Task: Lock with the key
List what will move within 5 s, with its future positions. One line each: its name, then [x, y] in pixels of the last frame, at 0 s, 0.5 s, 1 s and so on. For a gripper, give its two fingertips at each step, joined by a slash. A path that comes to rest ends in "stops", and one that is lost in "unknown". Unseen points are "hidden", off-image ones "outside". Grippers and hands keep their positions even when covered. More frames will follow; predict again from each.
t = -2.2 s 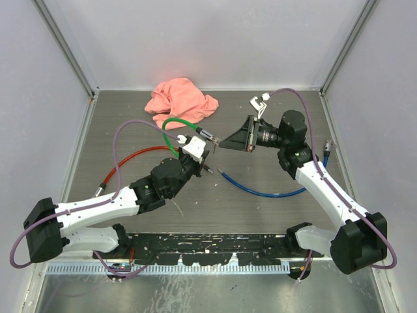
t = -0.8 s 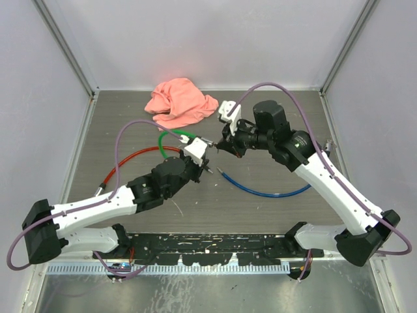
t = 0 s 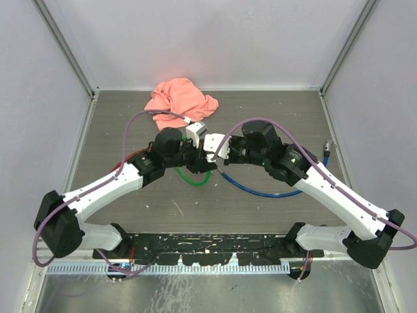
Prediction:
green cable lock: [194, 161] [194, 158] [195, 158] [196, 157] [193, 151] [169, 152] [176, 150] [183, 149] [183, 147] [184, 145] [184, 143]
small metal keys: hidden [221, 149] [222, 149] [224, 149] [220, 146] [195, 133] [207, 145] [219, 156] [220, 151] [222, 149] [223, 148]
robot's left gripper: [214, 164]/[215, 165] [212, 162]/[213, 163] [211, 164]/[212, 165] [215, 159]/[216, 160] [209, 158]/[211, 159] [186, 151]/[188, 151] [199, 156]/[201, 157] [205, 160]/[207, 161] [207, 157]/[209, 159] [205, 157]/[208, 159] [204, 152]/[206, 153]
robot's right gripper: [223, 145]/[223, 145] [225, 145]/[225, 145] [224, 148]/[224, 148] [233, 141]/[233, 141] [225, 146]/[225, 146] [224, 151]/[224, 151] [222, 152]/[226, 136] [221, 151]/[223, 138] [218, 152]/[222, 141] [221, 147]/[221, 147] [222, 141]/[222, 141]

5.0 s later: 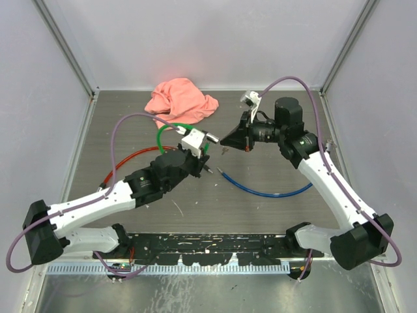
green cable lock: [184, 143] [186, 144] [194, 152] [183, 154] [185, 153] [188, 153] [188, 159] [178, 158] [181, 152] [211, 133] [230, 129]
small metal keys: [223, 147] [221, 149] [221, 147] [216, 152] [221, 151] [224, 150] [225, 148] [226, 146] [237, 147] [260, 136] [264, 130]
robot's left gripper: [204, 153]/[206, 154] [204, 152]/[206, 153] [212, 159]/[214, 160] [202, 158]/[204, 159] [204, 161]/[209, 163] [208, 157]/[214, 159] [215, 152]/[215, 153] [201, 150]/[202, 150] [194, 148]/[195, 148] [238, 109]/[239, 108] [247, 119]/[256, 117]
robot's right gripper: [222, 141]/[222, 141] [218, 140]/[218, 140] [224, 142]/[224, 142] [216, 144]/[216, 144] [221, 147]/[221, 147] [222, 146]/[222, 146] [221, 146]/[221, 146] [224, 141]/[224, 141] [238, 139]/[238, 139] [265, 134]/[265, 134] [264, 125]/[264, 125]

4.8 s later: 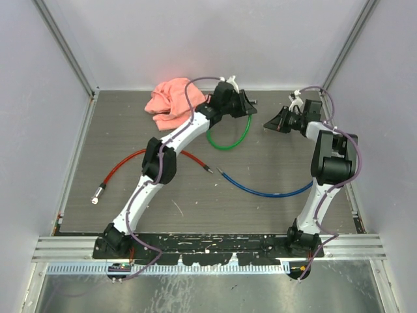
green cable lock: [229, 126] [231, 136] stops
robot's left gripper: [252, 111]/[256, 110] [238, 115]/[253, 114] [194, 129]/[211, 132] [159, 166]/[174, 160] [155, 169]/[176, 168] [161, 179]/[181, 179] [160, 179]/[179, 177] [157, 183]/[175, 181] [155, 184]/[174, 182] [158, 185]/[176, 182] [173, 172]/[185, 166]
robot's right gripper: [265, 126]/[265, 126] [258, 122]/[263, 124] [261, 113]/[268, 109] [254, 141]/[257, 135] [239, 151]/[243, 143] [211, 168]/[215, 158] [201, 164]/[206, 154] [202, 166]/[206, 160] [203, 163]/[204, 161] [205, 163]/[207, 161] [216, 157]/[217, 156]

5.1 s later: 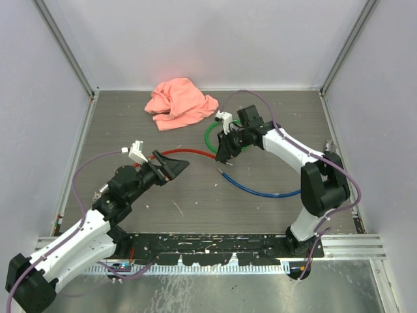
red cable lock: [158, 164] [161, 163] [164, 161] [167, 160] [170, 158] [172, 157] [175, 155] [178, 153] [180, 152] [182, 151] [184, 149]
robot's left gripper: [177, 168]/[187, 162] [189, 162]/[200, 156] [198, 157]/[209, 150] [194, 156]/[205, 143] [200, 152]/[205, 143] [204, 144]/[205, 142] [205, 146]/[207, 146] [200, 167]/[202, 168] [202, 176]/[204, 179] [203, 179]/[204, 182] [205, 183]/[206, 186]
robot's right gripper: [216, 159]/[218, 158] [219, 159]/[220, 158] [217, 156]/[218, 155] [217, 156]/[218, 155] [217, 157]/[217, 156] [217, 159]/[217, 157] [226, 165]/[226, 154] [233, 167]/[231, 152] [232, 168]/[231, 151] [220, 156]/[221, 151] [204, 143]/[209, 153]

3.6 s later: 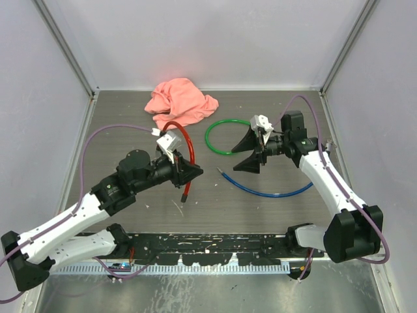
red cable lock: [179, 153] [180, 152] [182, 150] [184, 149] [186, 148] [188, 146] [190, 145] [192, 143] [194, 142] [196, 141] [198, 139]
robot's left gripper: [200, 168]/[202, 169] [203, 177]/[204, 179] [203, 179]/[204, 182] [206, 184]/[207, 187] [211, 190]/[211, 193] [204, 185]/[204, 188] [204, 185]/[205, 188] [212, 191]/[212, 194] [211, 195]/[211, 198] [205, 195]/[206, 202] [198, 180]/[208, 197]
robot's right gripper: [233, 168]/[231, 152] [232, 167]/[230, 151] [217, 155]/[218, 152] [203, 141]/[208, 152] [199, 133]/[203, 149] [201, 137]/[205, 151] [204, 135]/[206, 152] [195, 130]/[197, 149] [195, 136]/[195, 138] [199, 123]/[199, 125] [210, 113]/[209, 115]

